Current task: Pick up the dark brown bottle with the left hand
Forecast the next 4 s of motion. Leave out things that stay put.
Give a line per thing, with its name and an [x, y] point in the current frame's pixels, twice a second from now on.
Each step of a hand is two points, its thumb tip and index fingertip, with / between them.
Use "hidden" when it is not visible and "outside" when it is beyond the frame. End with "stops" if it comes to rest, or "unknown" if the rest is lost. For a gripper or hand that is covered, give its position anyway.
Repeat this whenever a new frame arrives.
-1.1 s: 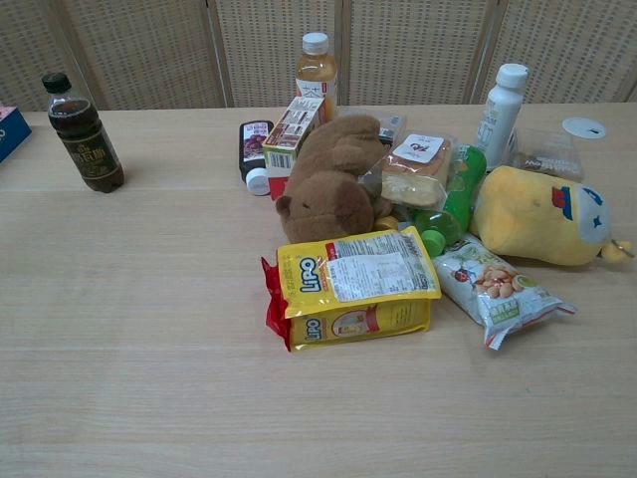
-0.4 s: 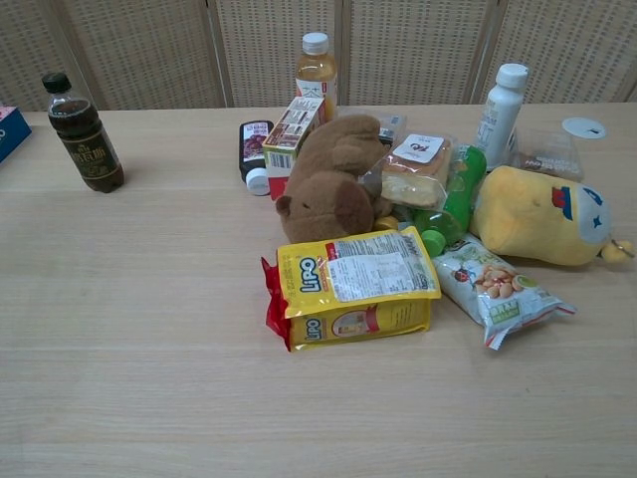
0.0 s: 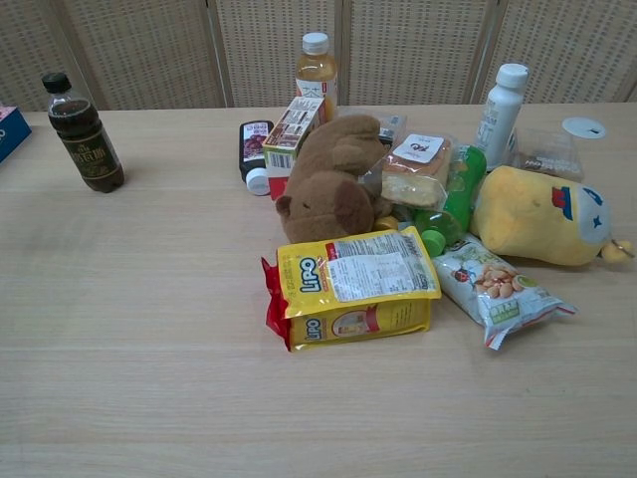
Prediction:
dark brown bottle: [86, 137] [86, 137] [86, 137] [86, 137] [88, 136] [78, 144] [69, 117] [72, 80] hidden
left robot hand: outside [19, 158]/[2, 109] [62, 145]/[35, 95] [88, 143]/[62, 104] [110, 125]/[86, 102] [90, 101]/[72, 93] [73, 57]/[55, 56] [74, 12]/[58, 18] outside

